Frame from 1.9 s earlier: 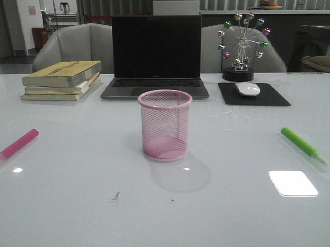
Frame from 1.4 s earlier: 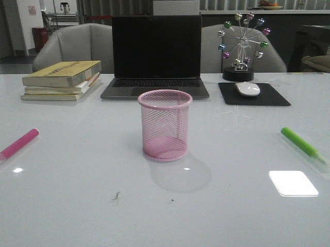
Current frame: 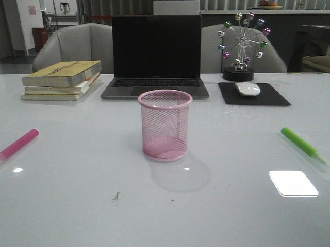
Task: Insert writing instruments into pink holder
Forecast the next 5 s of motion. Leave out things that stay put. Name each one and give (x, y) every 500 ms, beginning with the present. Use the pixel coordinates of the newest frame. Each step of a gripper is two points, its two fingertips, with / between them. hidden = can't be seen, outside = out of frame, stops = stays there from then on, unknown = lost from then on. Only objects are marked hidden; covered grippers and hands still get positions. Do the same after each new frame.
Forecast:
green highlighter pen: (304, 146) (304, 146) (304, 146) (304, 146) (304, 146) (304, 146) (293, 125) (283, 103) (265, 83) (214, 68) (163, 54)
robot's right gripper: outside outside outside outside (298, 105)/(325, 105) (291, 140)/(317, 139) (289, 149)/(314, 149) (293, 148)/(308, 148) (256, 67)/(270, 68) (216, 16)/(230, 16) (153, 46)/(168, 45)

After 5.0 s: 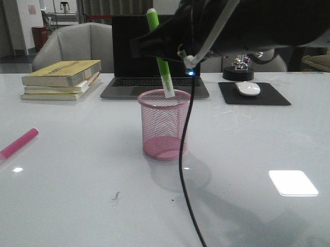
green highlighter pen: (161, 53) (157, 84) (160, 107) (168, 115) stops
robot's left gripper: outside outside outside outside outside outside outside outside/(27, 66) (13, 124)/(39, 126) (19, 145)/(44, 147) (25, 148)/(42, 149)
robot's right gripper: (152, 48)/(167, 46) (151, 70)/(166, 68) (156, 41)/(182, 39) outside outside outside outside outside outside outside outside

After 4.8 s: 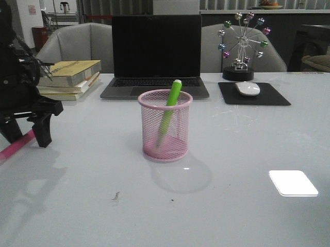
pink highlighter pen: (17, 146) (20, 147) (59, 78) (99, 9) (142, 44) (168, 79) (171, 111) (172, 116) stops
robot's left gripper: (23, 147)/(45, 148) (29, 148)/(39, 148) (42, 74)/(52, 73) outside outside (174, 58)/(185, 58) (167, 42)/(193, 41) outside outside outside outside

